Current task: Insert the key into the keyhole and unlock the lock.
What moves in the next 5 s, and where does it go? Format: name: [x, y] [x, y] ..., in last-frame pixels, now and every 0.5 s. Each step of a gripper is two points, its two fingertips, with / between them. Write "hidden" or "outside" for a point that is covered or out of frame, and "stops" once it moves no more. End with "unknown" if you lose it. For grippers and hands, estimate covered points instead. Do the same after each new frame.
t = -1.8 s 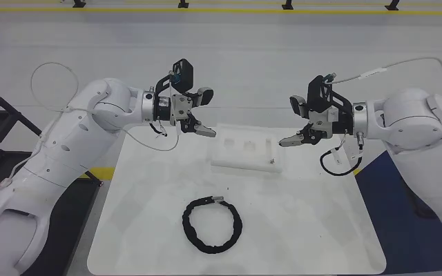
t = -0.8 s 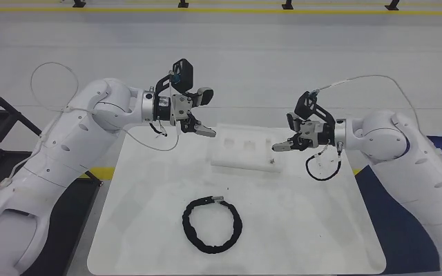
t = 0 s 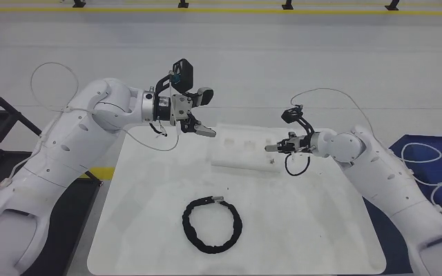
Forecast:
small silver key: [272, 161] [272, 161] [272, 161] hidden hidden hidden hidden hidden hidden hidden [267, 131]
robot's right gripper: [264, 149]/[287, 139] [258, 152]/[280, 150] [258, 152]/[280, 150] [255, 161]/[283, 154] [252, 161]/[283, 160] [260, 160]/[276, 160] [268, 161]/[273, 162] [273, 157]/[273, 157] [268, 150]/[269, 150] [258, 146]/[258, 146] [269, 124]/[270, 123]

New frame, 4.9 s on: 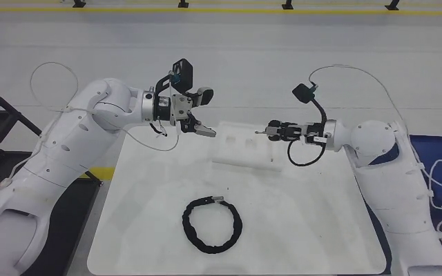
small silver key: [264, 132] [275, 127] [279, 124] stops
robot's left gripper: [213, 94]/[216, 137] [213, 94]/[216, 137] [213, 94]/[216, 137] [204, 103]/[210, 142] [203, 155]/[205, 193] [213, 172]/[210, 211] [216, 177]/[212, 215] [215, 177]/[212, 215] [213, 178]/[210, 216] [217, 185]/[214, 213] [219, 199]/[219, 200]
robot's right gripper: [264, 130]/[265, 130] [279, 121]/[279, 121] stops

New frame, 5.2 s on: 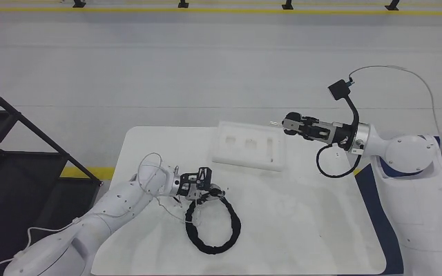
small silver key: [279, 124] [273, 139] [267, 164] [264, 167] [261, 170] [258, 172] [257, 169] [257, 169] [256, 168] stops
black chain lock: [213, 223] [218, 213] [229, 184] [232, 184] [234, 184] [237, 183] stops
robot's left gripper: [220, 194]/[220, 195] [229, 185]/[229, 186] [235, 164]/[235, 166] [234, 160]/[234, 161] [237, 162]/[238, 163] [244, 166]/[245, 167] [245, 165]/[245, 166] [246, 167]/[246, 168] [244, 166]/[245, 167] [245, 166]/[246, 168] [248, 168]/[248, 170]
robot's right gripper: [281, 122]/[281, 122] [275, 137]/[275, 137] [268, 161]/[268, 161] [269, 164]/[269, 164] [264, 167]/[264, 166] [259, 168]/[259, 168] [258, 165]/[259, 165] [258, 165]/[259, 165] [258, 165]/[258, 165] stops

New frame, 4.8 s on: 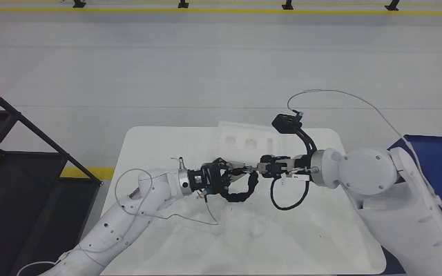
small silver key: [255, 168] [250, 169] [247, 169] [246, 165] [241, 165] [248, 173] [248, 177] [248, 177] [248, 177] [249, 178] [251, 179]
black chain lock: [238, 185] [238, 187] [236, 188] [227, 186] [221, 187] [225, 191] [227, 193] [227, 193] [227, 193] [228, 194] [231, 198]
robot's left gripper: [246, 167]/[247, 169] [248, 169]/[249, 171] [244, 170]/[244, 172] [233, 166]/[233, 168] [228, 167]/[228, 169] [236, 174]/[236, 176] stops
robot's right gripper: [257, 166]/[257, 166] [253, 168]/[254, 168] [244, 169]/[268, 158] [253, 202]/[272, 166] [252, 202]/[271, 166] [257, 214]/[265, 166] [254, 209]/[254, 156] [250, 187]/[250, 169] [245, 176]/[245, 175] [246, 177]/[247, 177] [247, 177]/[256, 165]

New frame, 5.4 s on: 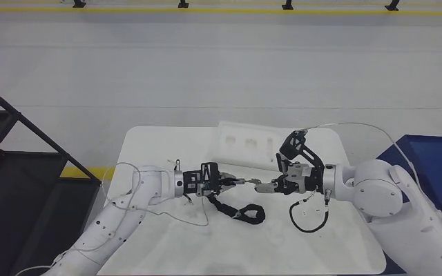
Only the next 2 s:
small silver key: [253, 181] [249, 199] [241, 203] stops
robot's left gripper: [237, 180]/[237, 182] [234, 196]/[233, 197] [226, 162]/[228, 200] [223, 129]/[226, 173] [230, 108]/[228, 155]
robot's right gripper: [255, 191]/[273, 161] [261, 194]/[278, 162] [264, 200]/[276, 167] [269, 182]/[275, 142] [270, 155]/[276, 113]

